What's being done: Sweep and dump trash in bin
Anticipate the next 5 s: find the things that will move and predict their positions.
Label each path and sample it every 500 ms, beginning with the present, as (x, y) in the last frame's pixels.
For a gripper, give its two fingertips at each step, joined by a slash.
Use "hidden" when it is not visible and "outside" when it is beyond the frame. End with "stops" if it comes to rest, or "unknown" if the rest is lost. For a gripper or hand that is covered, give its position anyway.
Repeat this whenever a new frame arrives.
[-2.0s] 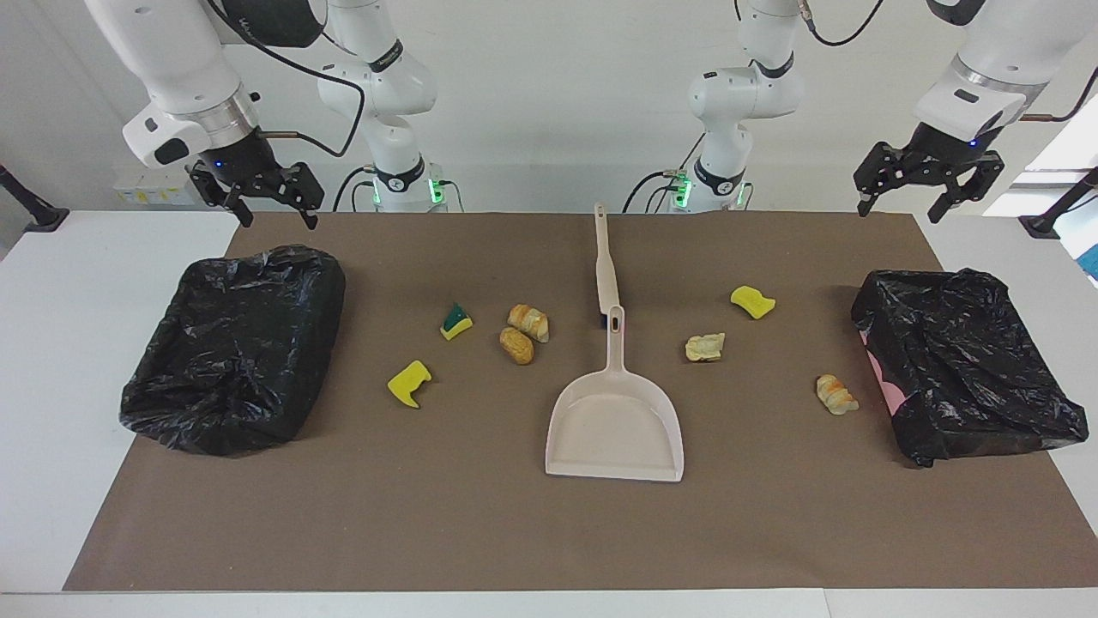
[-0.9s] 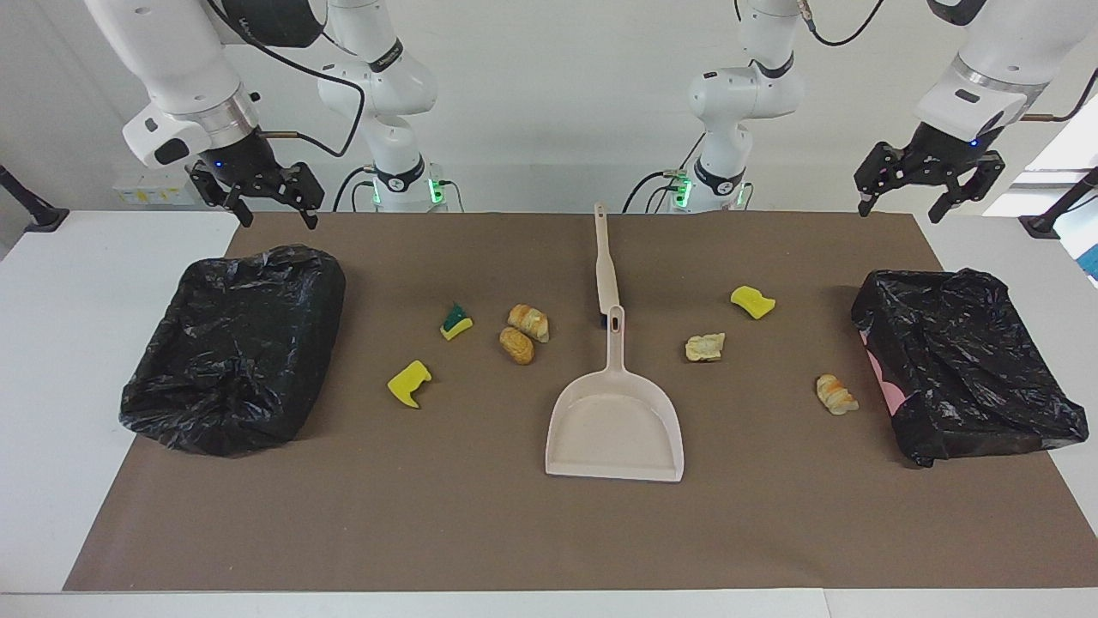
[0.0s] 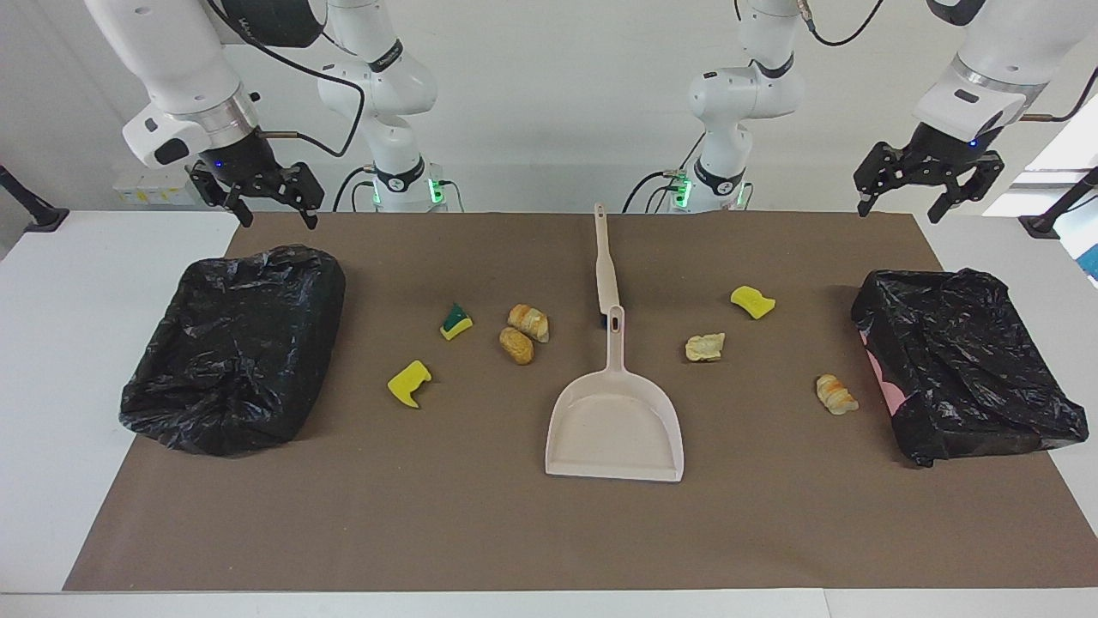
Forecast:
beige hand brush: (606, 270) (606, 270) (606, 270) (606, 270) (606, 270) hidden hidden hidden (669, 275) (733, 296) (815, 333)
robot's left gripper: (867, 211)/(933, 216) (844, 207)/(907, 214) (742, 217)/(797, 224) (662, 235)/(711, 239) (611, 240)/(655, 243) (586, 237)/(627, 240) (592, 238)/(615, 238) (600, 239)/(611, 239) (641, 232)/(653, 232) (712, 244)/(724, 242) (788, 284)/(800, 281)
robot's right gripper: (251, 223)/(311, 225) (245, 222)/(305, 225) (275, 243)/(334, 243) (369, 302)/(426, 296) (488, 322)/(540, 322) (565, 340)/(616, 345) (591, 348)/(632, 350) (595, 345)/(629, 347) (602, 348)/(618, 349) (588, 349)/(605, 348) (569, 336)/(583, 329)

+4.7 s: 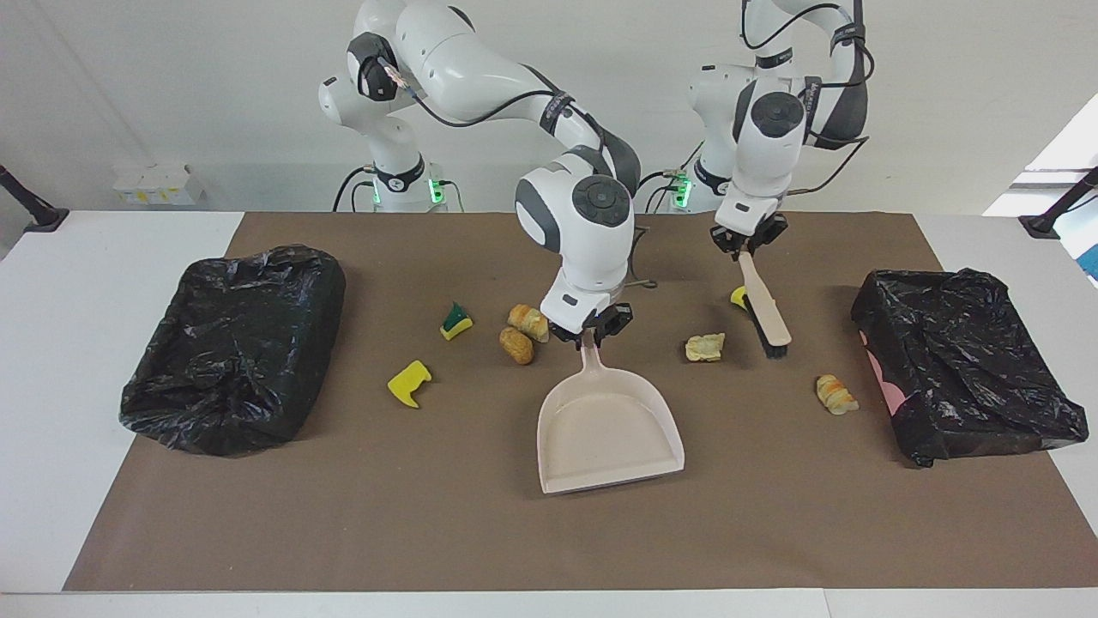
beige dustpan: (607, 424) (627, 388) (615, 338) (611, 327) (611, 323) (612, 323) (612, 323) (612, 323) (612, 321) (611, 314) (612, 310)
beige hand brush: (762, 306) (840, 345) (858, 363) (835, 364) (754, 346) (734, 306) (753, 282) (778, 263) (773, 273) (759, 299) (721, 313)
yellow sponge chunk: (751, 302) (751, 302) (751, 302) (751, 302) (751, 302) (751, 302) (751, 302) (751, 302) (751, 302) (741, 318) (700, 325)
pale pastry piece: (705, 347) (705, 347) (705, 347) (705, 347) (705, 347) (678, 333) (673, 330) (673, 330) (673, 330) (674, 328) (658, 324)
orange-striped croissant piece: (835, 395) (835, 395) (835, 395) (825, 392) (744, 371) (707, 353) (702, 350) (702, 350) (702, 350) (702, 350) (682, 350)
robot's left gripper: (735, 258)/(747, 255) (809, 297)/(822, 294) (836, 319)/(850, 318) (819, 316)/(832, 315) (745, 300)/(758, 301) (723, 262)/(736, 263) (733, 231)/(745, 229) (742, 221)/(752, 215) (732, 240)/(741, 233) (722, 269)/(731, 262) (705, 275)/(717, 274)
robot's right gripper: (579, 347)/(596, 345) (565, 328)/(577, 319) (547, 313)/(552, 300) (543, 318)/(545, 305) (544, 320)/(544, 307) (547, 323)/(546, 311) (547, 324)/(546, 311) (546, 324)/(545, 311) (544, 324)/(544, 312) (545, 314)/(544, 301) (550, 298)/(552, 286)

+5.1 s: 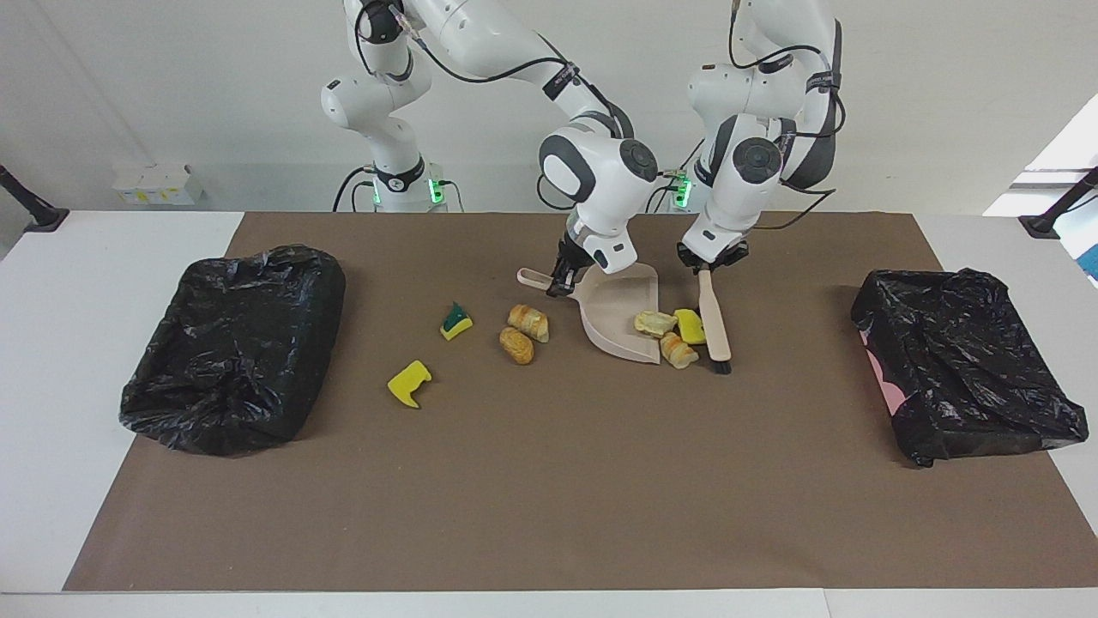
beige dustpan: (612, 309) (612, 309) (612, 311) (601, 323) (557, 331) (486, 336) (384, 329) (267, 311) (188, 292) (176, 289) (170, 267)
beige hand brush: (712, 316) (661, 294) (654, 282) (674, 284) (669, 275) (644, 254) (628, 242) stops
yellow sponge chunk: (690, 326) (640, 295) (621, 292) (606, 303) (564, 309) (494, 314) (396, 307) (285, 289) (210, 271) (219, 280) (273, 294)
pale pastry piece: (654, 323) (616, 305) (597, 305) (580, 318) (534, 328) (463, 334) (362, 327) (245, 307) (169, 285) (176, 291) (242, 309)
orange-striped croissant piece: (678, 350) (631, 335) (615, 330) (599, 343) (554, 354) (483, 364) (380, 360) (259, 342) (176, 320) (183, 326) (259, 335)
robot's left gripper: (697, 273)/(709, 272) (660, 250)/(671, 252) (648, 234)/(660, 236) (672, 237)/(683, 238) (660, 235)/(671, 235) (626, 211)/(638, 210) (612, 206)/(623, 205) (609, 209)/(620, 209) (602, 212)/(627, 211) (616, 226)/(659, 229) (672, 225)/(723, 229)
robot's right gripper: (551, 295)/(553, 284) (551, 295)/(553, 284) (551, 297)/(553, 285) (535, 311)/(537, 298) (484, 321)/(487, 308) (400, 332)/(404, 317) (306, 337)/(311, 321) (163, 300)/(172, 285) (72, 262)/(83, 247) (75, 248)/(88, 233) (67, 214)/(80, 201)

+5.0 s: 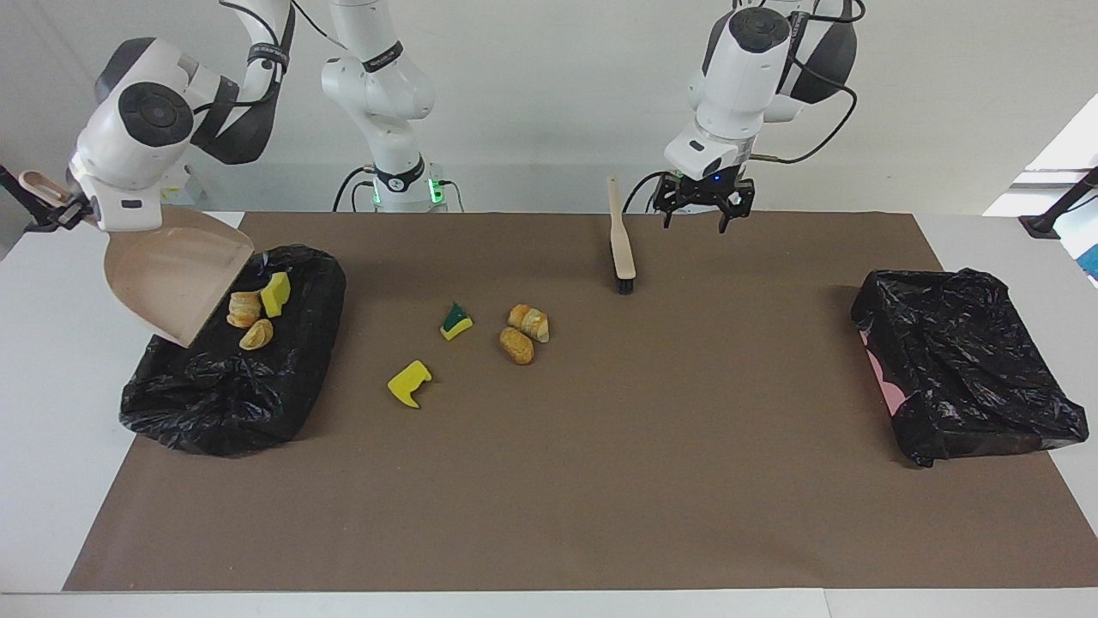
beige dustpan: (170, 268) (175, 261) (273, 292) (369, 327) (448, 347) (504, 370) (558, 385) (588, 397) (599, 400) stops
robot's left gripper: (669, 225)/(719, 230) (711, 212)/(767, 218) (751, 207)/(811, 213) (814, 222)/(877, 226) (855, 217)/(919, 223) (863, 210)/(927, 217) (854, 208)/(918, 215) (854, 204)/(917, 206) (853, 201)/(917, 202) (853, 200)/(917, 202) (837, 206)/(901, 209)
robot's right gripper: (71, 218)/(84, 205) (72, 209)/(86, 196) (176, 253)/(187, 240) (290, 294)/(301, 282) (387, 295)/(401, 286) (468, 302)/(484, 297) (549, 312)/(565, 312) (589, 329)/(607, 329) (586, 302)/(633, 300) (603, 240)/(646, 237) (598, 218)/(636, 212)

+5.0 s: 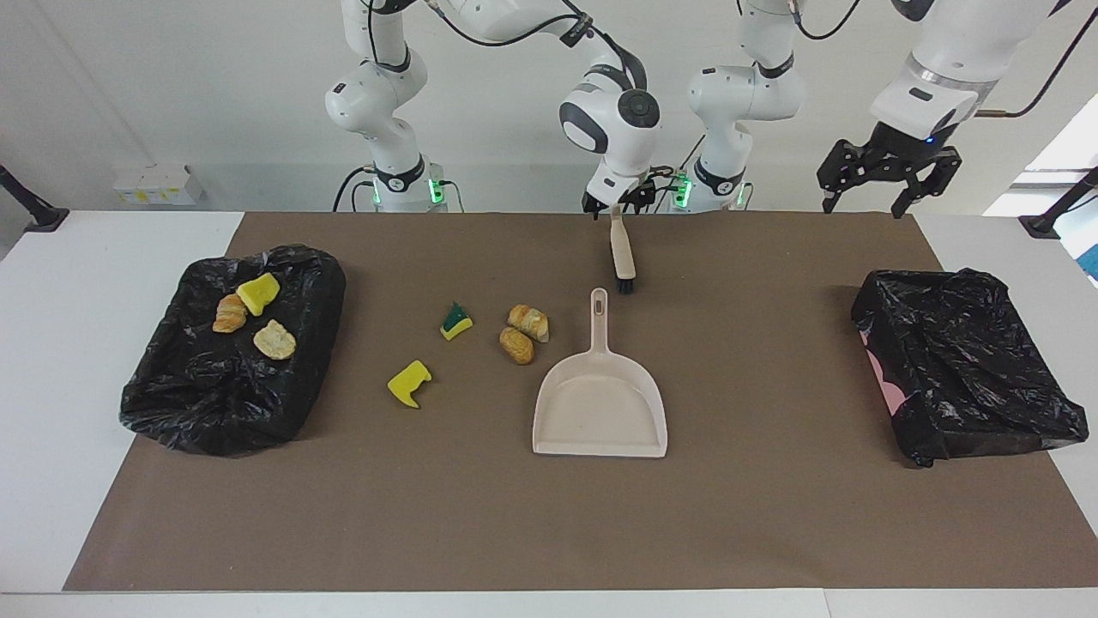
beige dustpan: (599, 400) (599, 400) (599, 400) (599, 400) (599, 401) (599, 402) (597, 390) (600, 373) (623, 350) (638, 346) (633, 339)
beige hand brush: (621, 242) (621, 242) (607, 237) (558, 231) (496, 264) (443, 306) (412, 325) (405, 334) (455, 323) (471, 313) (454, 321)
curved yellow sponge piece: (408, 383) (408, 383) (408, 383) (408, 383) (408, 383) (408, 383) (414, 382) (429, 378) (484, 360) (500, 354) (494, 359)
green and yellow sponge piece: (455, 321) (455, 321) (455, 321) (455, 321) (455, 321) (455, 321) (455, 321) (458, 320) (477, 312) stops
robot's left gripper: (833, 208)/(897, 212) (726, 274)/(785, 282) (631, 313)/(682, 318) (596, 329)/(643, 334) (581, 326)/(627, 329) (594, 330)/(609, 331) (597, 327)/(612, 328) (627, 297)/(642, 303) (675, 291)/(686, 301) (702, 302)/(710, 314) (700, 305)/(706, 317)
robot's right gripper: (597, 217)/(636, 212) (609, 213)/(619, 212) (604, 207)/(614, 206) (555, 193)/(566, 194) (502, 215)/(514, 217) (452, 261)/(464, 263) (391, 288)/(403, 290) (404, 293)/(416, 294) (450, 281)/(462, 281) (464, 272)/(476, 271) (445, 279)/(457, 278)

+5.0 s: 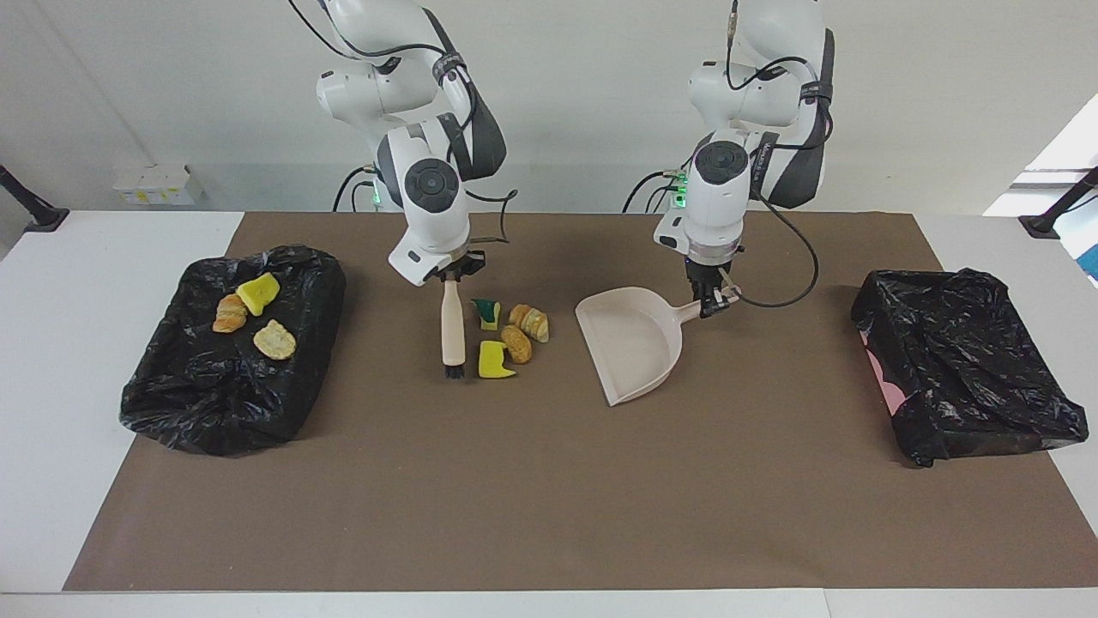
beige hand brush: (453, 321) (477, 325) (539, 316) (608, 313) (590, 314) (527, 281) (491, 244) (513, 249) (536, 273) (570, 286) (599, 285)
curved yellow sponge piece: (494, 359) (502, 357) (560, 345) (638, 347) (624, 355) (624, 355) (621, 347) (621, 344) stops
green and yellow sponge piece: (486, 314) (490, 312) (524, 292) (510, 268) (510, 268) (510, 268) (510, 268) (521, 285) (539, 311) (572, 333) hidden
golden croissant piece: (530, 321) (533, 319) (557, 305) (577, 297) (546, 304) (549, 317) (549, 318) (551, 324) (554, 335) (573, 348) (583, 352)
brown bread roll: (516, 343) (522, 341) (571, 322) (633, 311) (630, 311) (630, 311) (633, 306) stops
robot's right gripper: (445, 279)/(457, 278) (464, 287)/(476, 286) (528, 276)/(540, 275) (595, 274)/(606, 272) (577, 271)/(589, 270) (523, 236)/(535, 237) (508, 202)/(517, 208) (539, 203)/(547, 210) (547, 236)/(557, 239) (562, 249)/(573, 247) (587, 243)/(598, 240)

